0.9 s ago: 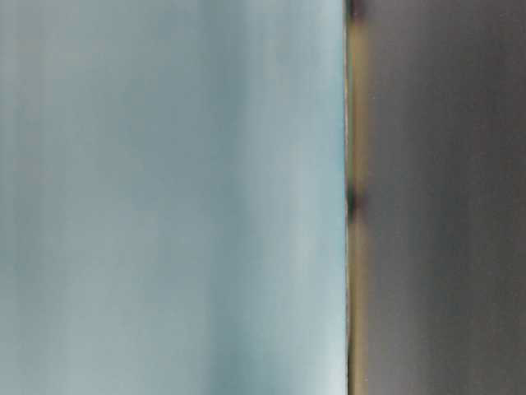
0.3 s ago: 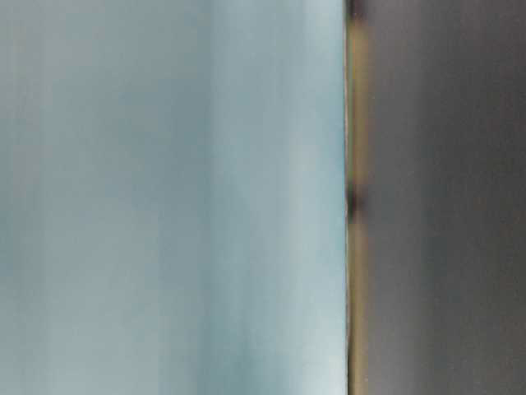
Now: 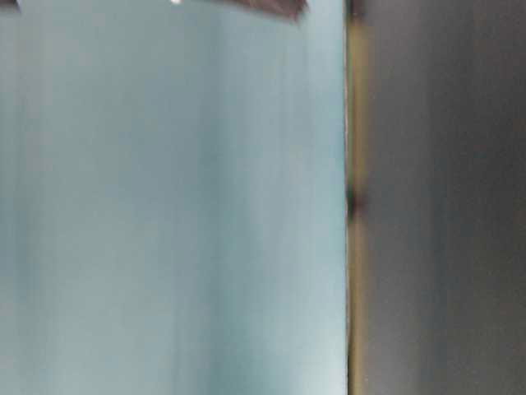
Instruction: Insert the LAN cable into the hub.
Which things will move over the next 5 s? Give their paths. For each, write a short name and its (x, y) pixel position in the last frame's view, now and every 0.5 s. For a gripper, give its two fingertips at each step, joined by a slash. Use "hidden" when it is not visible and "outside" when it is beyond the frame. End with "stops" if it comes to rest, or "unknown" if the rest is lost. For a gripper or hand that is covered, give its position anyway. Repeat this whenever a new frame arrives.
grey USB hub: hidden hidden hidden hidden hidden hidden (421, 338) (424, 342) (409, 325) (395, 302) (400, 297)
blue LAN cable: hidden hidden hidden hidden hidden hidden hidden hidden (489, 120) (474, 109) (473, 111)
left gripper: outside outside (445, 380)/(460, 393) (518, 358)/(520, 377) (524, 361)/(524, 379) (455, 362)/(472, 382) (397, 363)/(429, 385) (397, 367)/(428, 386) (386, 339)/(415, 356) (378, 302)/(407, 318) (384, 293)/(415, 309)
right gripper: (302, 13)/(329, 0) (319, 60)/(347, 41) (327, 100)/(353, 77) (330, 102)/(353, 82) (333, 102)/(356, 80) (408, 116)/(447, 99) (473, 130)/(521, 121) (490, 138)/(523, 139) (481, 151)/(504, 151) (458, 161)/(481, 157) (457, 165)/(480, 161)

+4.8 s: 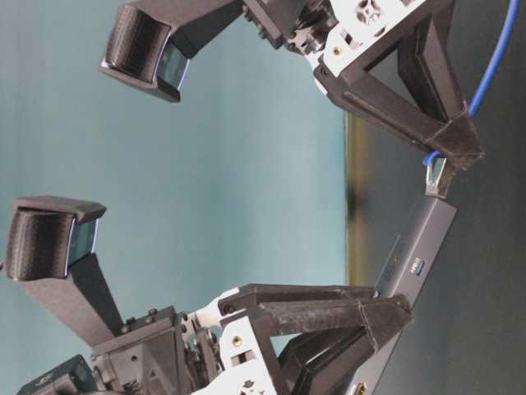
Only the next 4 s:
grey USB hub: (397, 298) (403, 297) (409, 295) (406, 293) (391, 289) (386, 283) (381, 278) (410, 296) (440, 315)
blue LAN cable: (472, 111) (475, 110) (478, 110) (468, 111) (445, 114) (449, 105) (453, 97) (469, 132) (486, 166)
left gripper: (381, 295)/(412, 311) (387, 291)/(418, 308) (393, 288)/(424, 304) (390, 284)/(421, 298) (378, 275)/(407, 287) (376, 262)/(404, 272) (374, 249)/(401, 258) (399, 278)/(429, 290) (425, 306)/(457, 322)
right gripper: (454, 163)/(477, 160) (461, 166)/(484, 163) (468, 169)/(491, 166) (460, 167)/(481, 166) (436, 160)/(454, 161) (433, 160)/(453, 159) (431, 160)/(452, 157) (444, 132)/(477, 123) (458, 104)/(502, 88)

